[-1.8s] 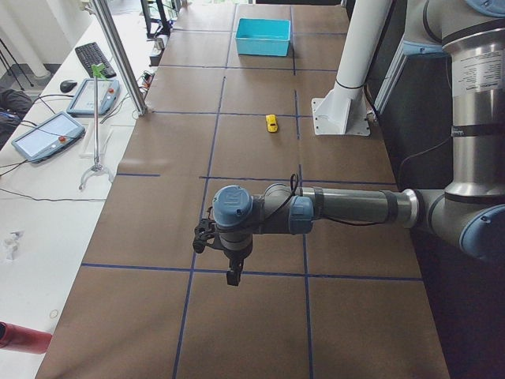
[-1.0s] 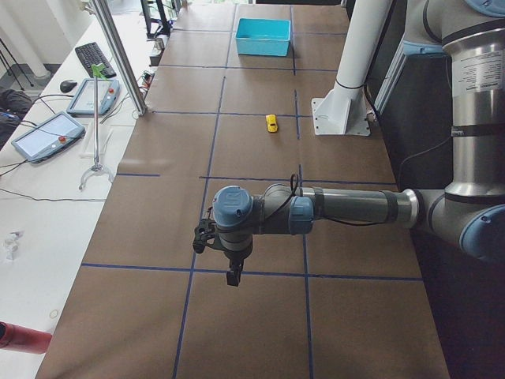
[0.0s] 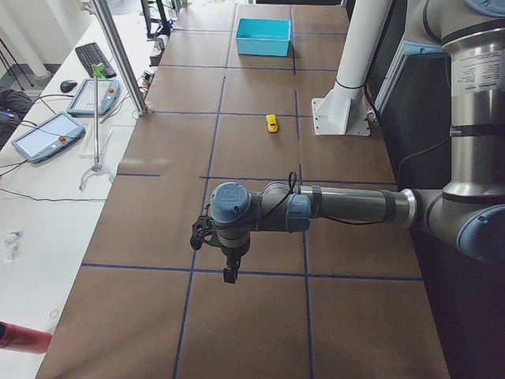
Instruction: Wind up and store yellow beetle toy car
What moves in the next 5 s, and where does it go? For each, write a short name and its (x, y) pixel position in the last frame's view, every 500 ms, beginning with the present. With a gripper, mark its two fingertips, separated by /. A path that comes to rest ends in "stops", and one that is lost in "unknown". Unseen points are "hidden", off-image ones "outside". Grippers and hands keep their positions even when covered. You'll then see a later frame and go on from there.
robot's left gripper: (235, 278)/(242, 249) (226, 249)/(237, 224) (218, 192)/(235, 175) (217, 146)/(236, 137) (240, 131)/(260, 127) (257, 124)/(275, 122) (263, 121)/(281, 118) (260, 118)/(278, 116) (263, 118)/(280, 116) stops

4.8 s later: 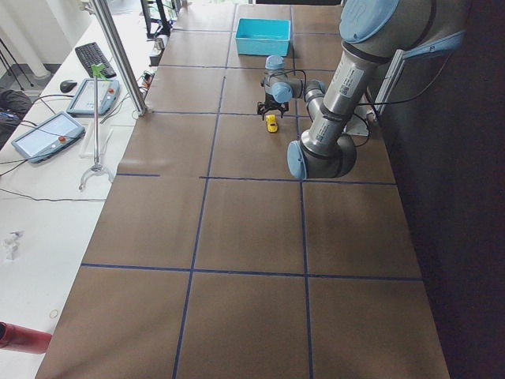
yellow beetle toy car: (271, 123) (271, 123) (271, 123) (269, 121) (263, 117) (260, 116) (259, 118) (259, 128) (260, 137) (263, 110) (263, 97)
robot's left gripper: (264, 119)/(281, 117) (265, 119)/(281, 117) (268, 120)/(277, 119) (264, 117)/(274, 117) (258, 112)/(268, 112) (255, 110)/(264, 110) (255, 113)/(264, 113) (257, 122)/(266, 121) (257, 136)/(267, 135) (250, 148)/(268, 146) (242, 153)/(261, 150)

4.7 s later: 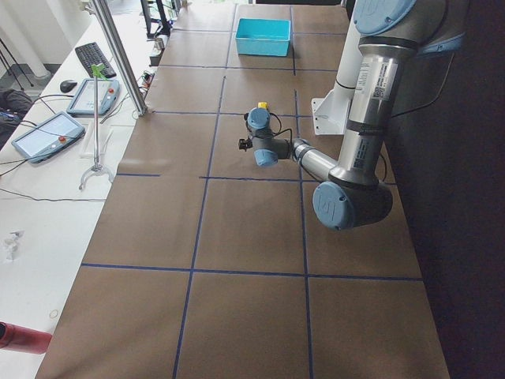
yellow beetle toy car: (263, 110) (263, 91) (263, 72) (264, 60) stops
robot's left gripper: (247, 150)/(266, 148) (242, 153)/(261, 149) (235, 158)/(254, 150) (222, 171)/(240, 157) (214, 198)/(227, 178) (215, 237)/(226, 214) (230, 269)/(237, 242) (237, 286)/(241, 257) (232, 282)/(238, 253) stops
robot's right gripper: outside outside outside outside outside (254, 1)/outside (258, 28)/(248, 23) (266, 51)/(252, 48) (271, 57)/(256, 56) stops

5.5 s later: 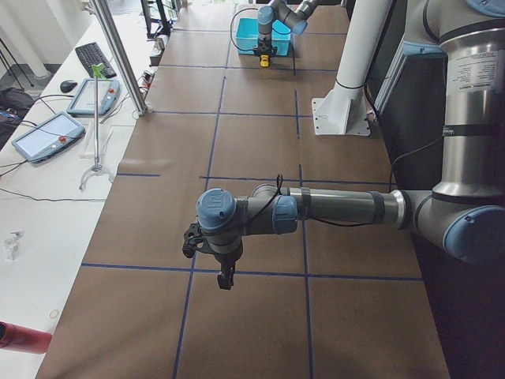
yellow beetle toy car: (264, 60) (264, 49) (264, 38) (264, 32) (264, 34) (264, 37) stops
robot's right gripper: (267, 60)/(259, 60) (267, 41)/(259, 40) (270, 28)/(262, 27) (266, 34)/(259, 34) (266, 39)/(259, 38) (267, 40)/(260, 40) (266, 42)/(259, 42) (268, 41)/(255, 41) (267, 35)/(254, 34) (265, 10)/(254, 6) outside

